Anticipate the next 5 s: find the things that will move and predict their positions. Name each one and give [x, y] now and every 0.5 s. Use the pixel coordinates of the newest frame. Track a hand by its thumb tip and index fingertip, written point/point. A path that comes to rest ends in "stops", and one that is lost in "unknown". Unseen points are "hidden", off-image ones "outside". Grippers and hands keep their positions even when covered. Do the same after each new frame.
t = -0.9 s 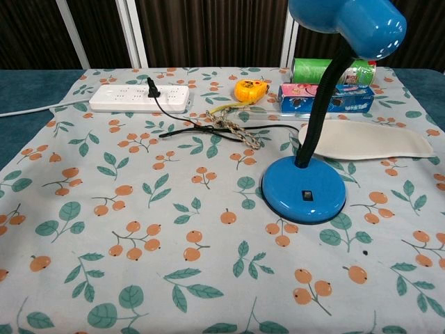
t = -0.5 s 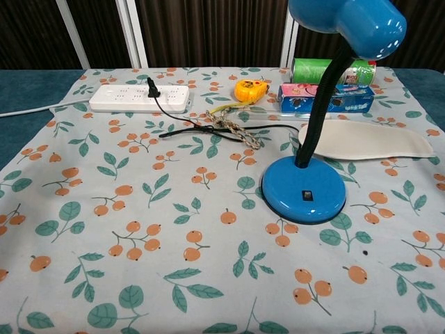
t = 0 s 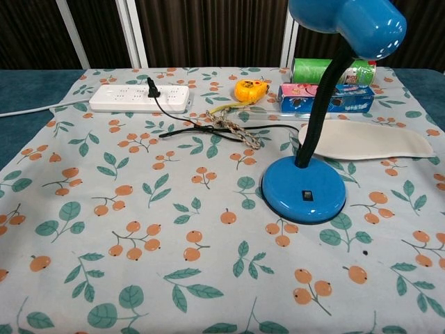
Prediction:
black and silver robot hand: outside outside outside [421, 178]/[362, 157] [375, 199]/[320, 182] [360, 203]/[307, 189] [357, 207]/[304, 192] [356, 200]/[304, 186] [384, 162]/[350, 149] [422, 125]/[413, 113] outside

